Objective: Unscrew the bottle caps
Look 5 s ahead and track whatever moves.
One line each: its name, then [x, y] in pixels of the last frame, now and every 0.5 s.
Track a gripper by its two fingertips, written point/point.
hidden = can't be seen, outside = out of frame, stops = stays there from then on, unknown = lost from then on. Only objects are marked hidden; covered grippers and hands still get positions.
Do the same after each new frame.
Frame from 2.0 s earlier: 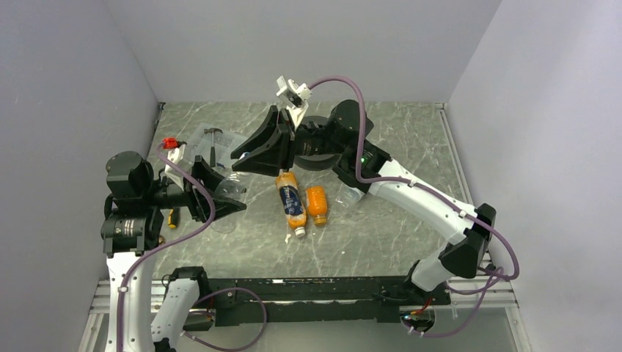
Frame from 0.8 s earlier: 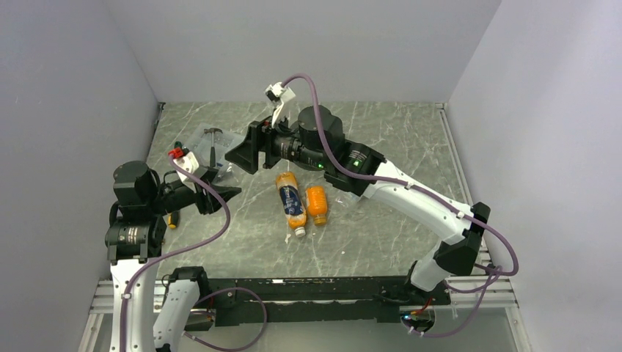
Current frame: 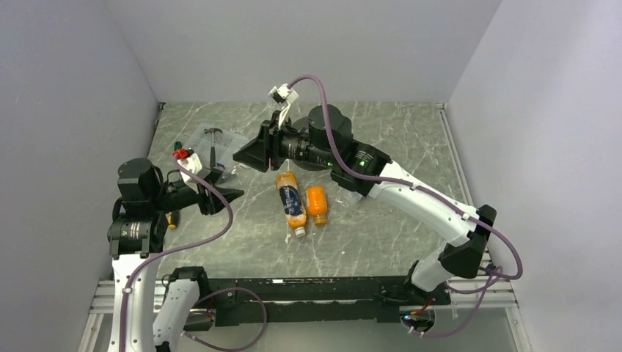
clear unlabeled plastic bottle: [219, 187] [221, 191] [221, 193] [221, 193] [221, 193] [222, 193] [223, 193] [223, 193] [224, 193] [225, 183] [240, 169]
white cap of clear bottle: [237, 157] [284, 114] [374, 188] [375, 199] [376, 209] [376, 218] stops
robot's left gripper: [236, 177]/[242, 190] [240, 186]/[245, 198] [239, 185]/[244, 199] [239, 186]/[244, 200] [239, 187]/[244, 200] [239, 187]/[245, 200] [240, 188]/[246, 200] [241, 188]/[246, 200] [241, 188]/[246, 200] [238, 181]/[250, 207] [220, 176]/[241, 197]
robot's right gripper: [236, 153]/[242, 148] [282, 111]/[288, 105] [373, 184]/[380, 188] [378, 200]/[385, 206] [372, 206]/[385, 217] [367, 197]/[379, 205] [320, 163]/[340, 158] [275, 165]/[285, 146] [240, 173]/[247, 160] [236, 169]/[242, 162] [254, 139]/[261, 133]

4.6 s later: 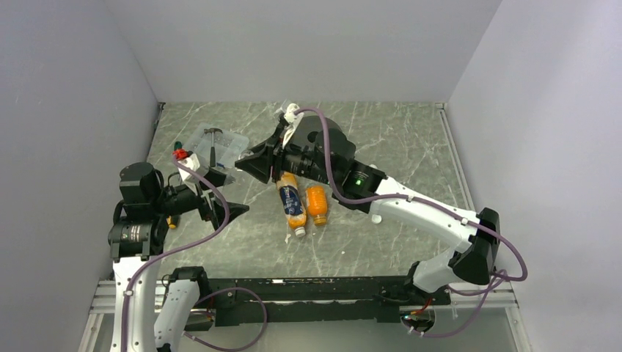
clear unlabeled plastic bottle: [225, 179] [246, 166] [266, 153] stops
orange bottle with blue label: [291, 203] [293, 203] [295, 203] [295, 203] [295, 203] [295, 203] [295, 203] [295, 204] [289, 207] [278, 213] [260, 209]
white cap of orange bottle: [300, 232] [297, 232] [293, 232] [293, 232] [293, 232] [293, 232] [293, 232] [293, 233] [296, 238] [302, 245] [294, 236]
robot's left gripper: [235, 180]/[248, 206] [217, 177]/[239, 196] [215, 182]/[237, 202] [216, 183]/[238, 203] [216, 183]/[238, 204] [217, 183]/[239, 204] [220, 181]/[240, 202] [222, 183]/[242, 205] [222, 182]/[241, 205] [226, 191]/[241, 224] [224, 201]/[232, 235]
robot's right gripper: [237, 161]/[243, 153] [258, 140]/[265, 134] [253, 131]/[261, 125] [258, 139]/[267, 133] [256, 139]/[279, 126] [267, 141]/[295, 131] [282, 195]/[309, 186] [281, 204]/[307, 194] [282, 214]/[302, 206] [275, 227]/[290, 216] [259, 224]/[266, 210]

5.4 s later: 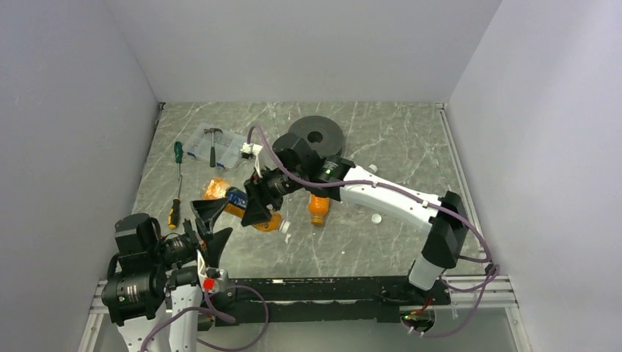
orange bottle with blue label: [245, 205] [237, 208] [230, 211] [224, 201] [224, 182] [225, 176] [225, 173] [225, 168] [226, 170] [225, 182] [226, 188]
white cap of orange bottle: [285, 227] [278, 227] [272, 227] [262, 201] [246, 158] [239, 141] [237, 138] [236, 135] [234, 137] [230, 146] [229, 153]
robot's left gripper: [228, 199]/[232, 227] [228, 197]/[228, 223] [226, 205]/[226, 217] [220, 190]/[225, 204] [222, 175]/[231, 185] [225, 176]/[233, 186] [225, 172]/[233, 181] [225, 168]/[232, 177] [225, 157]/[239, 180] [246, 172]/[250, 184] [244, 176]/[249, 189]
robot's right gripper: [242, 223]/[249, 211] [231, 231]/[238, 217] [224, 234]/[231, 221] [237, 169]/[256, 151] [247, 141]/[268, 124] [229, 134]/[247, 124] [228, 130]/[242, 123] [229, 129]/[237, 126] [226, 134]/[234, 130] [223, 144]/[230, 138] [220, 149]/[239, 138]

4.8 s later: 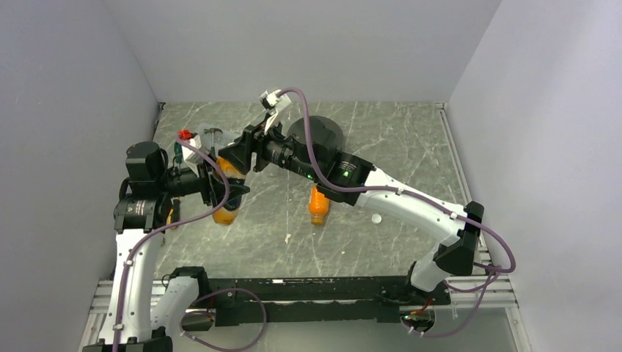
robot's left gripper: [245, 176]/[249, 188] [241, 174]/[247, 187] [240, 175]/[246, 188] [239, 174]/[246, 187] [239, 172]/[246, 185] [241, 174]/[247, 187] [249, 186]/[250, 201] [240, 176]/[246, 190] [233, 170]/[242, 183] stops
robot's right gripper: [220, 150]/[234, 140] [223, 150]/[235, 143] [220, 146]/[237, 138] [223, 146]/[230, 142] [222, 147]/[233, 142] [222, 147]/[230, 143] [224, 165]/[225, 156] [229, 155]/[246, 132] [223, 147]/[242, 136] [221, 150]/[234, 142] [223, 149]/[230, 144]

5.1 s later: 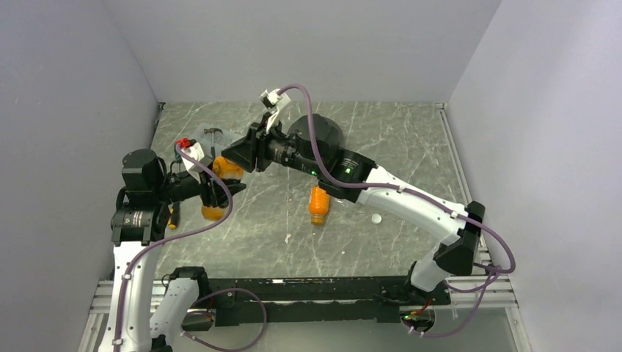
orange bottle with blue label: [221, 186] [228, 199] [225, 191] [220, 186] [218, 184] [222, 188] [227, 195] [225, 190] [218, 185] [218, 185] [225, 194]
white cap of orange bottle: [230, 154] [237, 164] [236, 160] [231, 155] [228, 151] [230, 154] [236, 159] [240, 159] [229, 155] [229, 153] [236, 162]
robot's left gripper: [239, 171]/[245, 184] [248, 189]/[249, 204] [244, 180]/[248, 195] [235, 169]/[243, 183] [234, 168]/[242, 181] [240, 172]/[246, 186] [250, 186]/[250, 201] [243, 179]/[248, 193] [235, 170]/[243, 184] [234, 169]/[242, 183] [244, 179]/[248, 194]
robot's right gripper: [224, 151]/[230, 145] [227, 172]/[227, 162] [229, 151]/[249, 128] [221, 147]/[245, 135] [218, 146]/[229, 141] [222, 150]/[229, 144] [229, 162]/[230, 154] [232, 139]/[255, 120] [221, 153]/[241, 141] [223, 149]/[231, 144] [222, 161]/[228, 153]

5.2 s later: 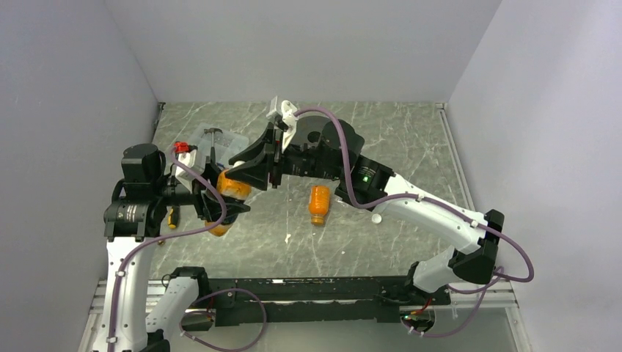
orange bottle with blue label: [228, 199] [226, 197] [222, 191] [221, 189] [226, 194] [225, 193] [223, 190] [221, 188] [223, 190] [226, 197] [227, 200]
white cap of orange bottle: [239, 166] [240, 165] [236, 161] [233, 157] [237, 160] [239, 160] [238, 160] [233, 158] [247, 163] [297, 171] hidden
robot's left gripper: [249, 190]/[250, 205] [247, 186]/[249, 202] [239, 175]/[245, 190] [237, 173]/[244, 187] [249, 187]/[250, 202] [249, 192]/[250, 206] [240, 176]/[246, 190] [239, 172]/[245, 186] [245, 180]/[249, 195] [247, 190]/[250, 204] [247, 190]/[250, 205]
robot's right gripper: [225, 174]/[228, 163] [227, 169]/[242, 140] [222, 151]/[244, 137] [225, 152]/[233, 148] [227, 166]/[232, 157] [226, 173]/[241, 142] [225, 144]/[248, 129] [224, 155]/[236, 148] [232, 164]/[238, 156] [284, 143]/[290, 136] [347, 219]/[355, 217]

